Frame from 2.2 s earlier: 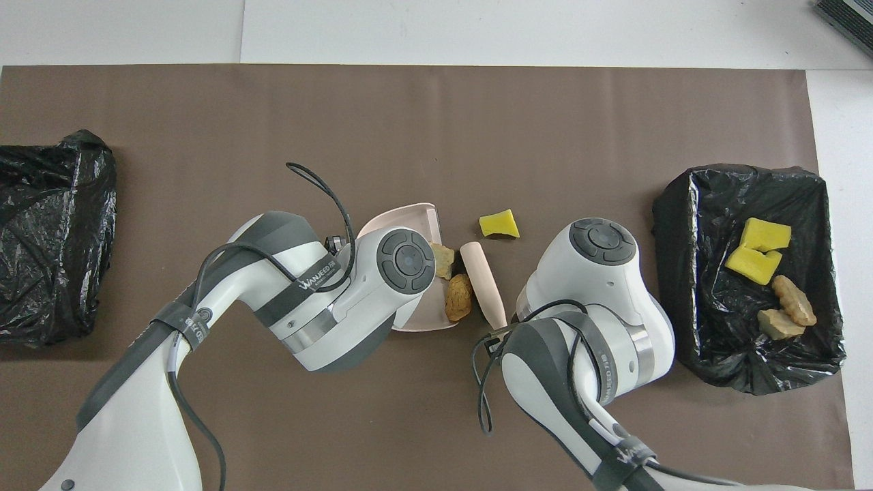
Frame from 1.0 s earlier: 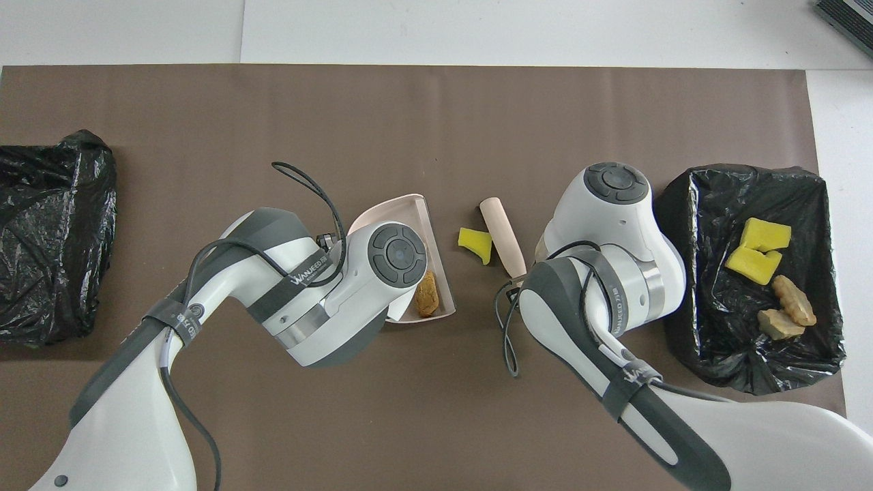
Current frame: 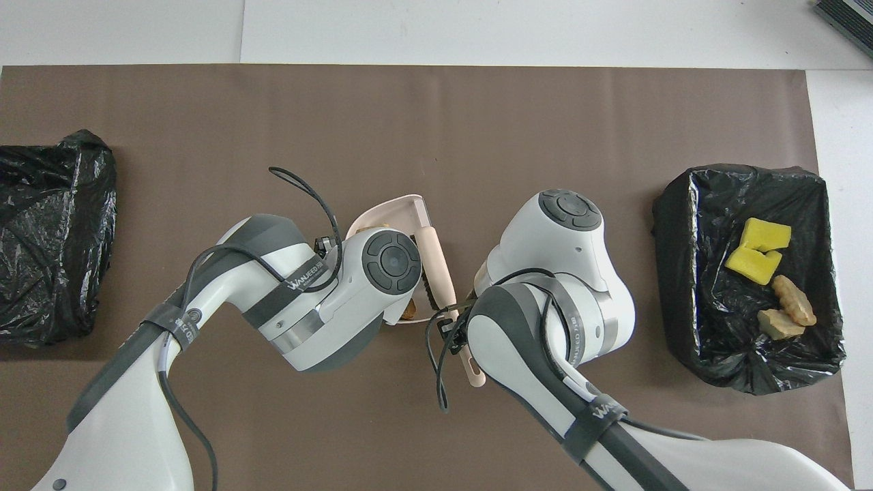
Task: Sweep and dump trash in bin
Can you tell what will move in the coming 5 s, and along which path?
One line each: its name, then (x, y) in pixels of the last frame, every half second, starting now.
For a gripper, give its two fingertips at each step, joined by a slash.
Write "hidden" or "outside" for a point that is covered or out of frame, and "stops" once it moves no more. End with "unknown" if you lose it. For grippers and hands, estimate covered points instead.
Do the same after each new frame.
pink dustpan: (389, 265) (384, 266) (360, 268) (267, 254) (133, 236) (44, 230) (1, 210) (0, 191) hidden hidden (16, 206)
beige hand brush: (452, 307) (481, 310) (531, 365) (499, 389) (446, 401) (427, 397) (418, 394) stops
yellow sponge piece: hidden (419, 258) (396, 260) (307, 245) (175, 226) hidden hidden (13, 238) (22, 231) hidden hidden
pale bread chunk: hidden (383, 242) (357, 243) (263, 230) (130, 215) hidden hidden hidden (14, 191) hidden hidden
brown nugget: (406, 301) (392, 305) (358, 310) (271, 300) (148, 286) hidden hidden hidden (41, 258) stops
robot's left gripper: (322, 289)/(318, 273) (318, 289)/(314, 272) (274, 286)/(272, 268) (107, 275)/(101, 256) outside outside outside outside outside outside (29, 261)/(17, 243)
robot's right gripper: (479, 341)/(466, 344) (547, 351)/(532, 354) (550, 421)/(534, 423) (484, 434)/(468, 435) (433, 448)/(418, 449) (427, 435)/(413, 436) (427, 432)/(410, 432) (453, 391)/(401, 392) (497, 305)/(442, 299) (556, 258)/(498, 251) (719, 223)/(651, 219)

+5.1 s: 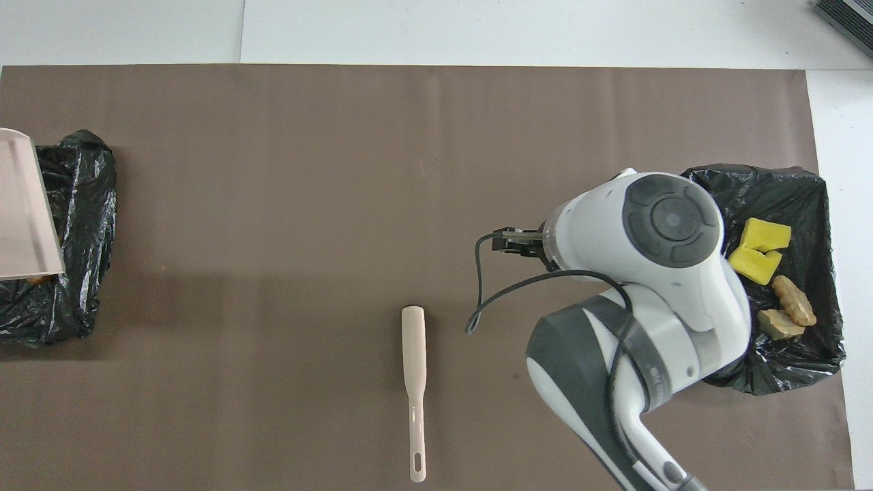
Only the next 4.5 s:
pink dustpan: (16, 206) (242, 213) (365, 189) (398, 164) (405, 166) (411, 171) stops
robot's left gripper: (74, 268)/(61, 251) (241, 281)/(224, 270) (353, 248)/(336, 242) (392, 227)/(375, 225) (409, 224)/(392, 223) (417, 233)/(389, 231) (377, 224)/(320, 221) (238, 255)/(170, 246) (108, 276)/(27, 267) (33, 268)/outside
robot's right gripper: (752, 230)/(682, 224) outside/(809, 246) outside/(798, 250) stops

